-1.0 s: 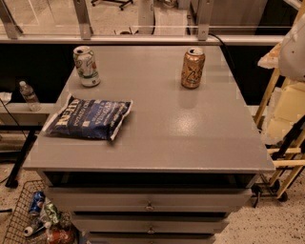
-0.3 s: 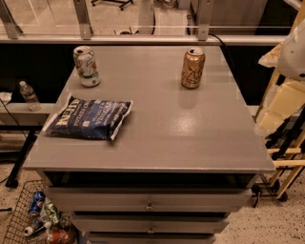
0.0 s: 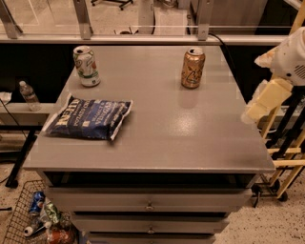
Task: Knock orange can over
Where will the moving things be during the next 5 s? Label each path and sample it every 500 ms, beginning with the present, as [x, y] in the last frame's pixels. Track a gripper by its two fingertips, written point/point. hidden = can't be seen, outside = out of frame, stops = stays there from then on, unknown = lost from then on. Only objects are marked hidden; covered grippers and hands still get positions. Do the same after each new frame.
orange soda can: [193, 68] [193, 68] [193, 68] [193, 68] [193, 68] [193, 68] [191, 69] [189, 70] [188, 69] [195, 68] [198, 75]
robot gripper: [245, 120]/[256, 61] [238, 111]/[256, 62] [227, 103]/[249, 60] [213, 93]/[237, 56] [201, 86]/[223, 53] [188, 79]/[209, 50] [183, 75]/[199, 51] [180, 71]/[192, 55] [180, 69]/[190, 55] [187, 71]/[193, 56] [193, 83]/[193, 64]

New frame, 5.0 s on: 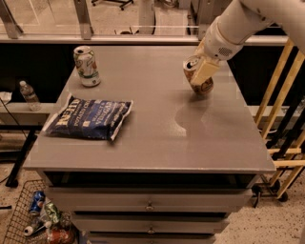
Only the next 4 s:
orange soda can: [198, 75] [200, 85] [200, 92] [195, 97] [193, 99] [190, 97] [186, 95] [184, 94] [186, 96]
robot gripper: [193, 83]/[193, 64] [198, 95]/[190, 75] [199, 104]/[187, 83] [196, 110]/[180, 88] [193, 111]/[176, 89] [193, 112]/[174, 87] [197, 115]/[170, 81] [201, 115]/[168, 75] [208, 111]/[172, 65]

